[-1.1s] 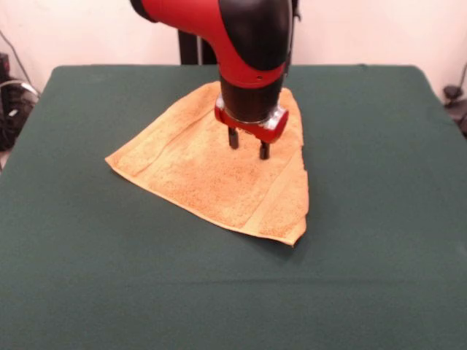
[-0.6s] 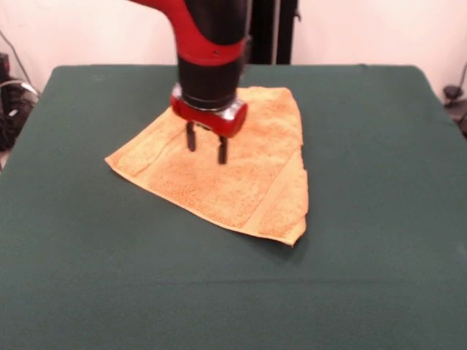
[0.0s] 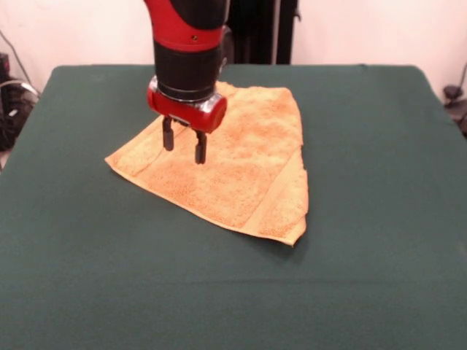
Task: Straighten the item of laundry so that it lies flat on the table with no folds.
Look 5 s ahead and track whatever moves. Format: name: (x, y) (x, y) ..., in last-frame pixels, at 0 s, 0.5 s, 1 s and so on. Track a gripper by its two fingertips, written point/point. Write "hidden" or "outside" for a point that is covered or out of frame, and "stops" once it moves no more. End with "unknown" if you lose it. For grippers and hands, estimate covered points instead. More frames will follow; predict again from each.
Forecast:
gripper: (197, 164)/(175, 154) (202, 165)/(180, 155) (214, 167)/(190, 158) (215, 168)/(192, 159) (206, 167)/(183, 158) (185, 166)/(163, 157) (162, 169)/(141, 161) stops

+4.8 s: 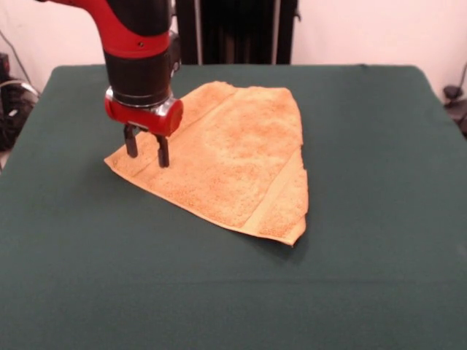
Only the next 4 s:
gripper: (162, 168)/(140, 160) (162, 168)/(140, 160) (158, 160)/(135, 153) (155, 158)/(132, 152) (158, 161)/(135, 155) (155, 161)/(131, 155) (149, 164)/(125, 159) stops

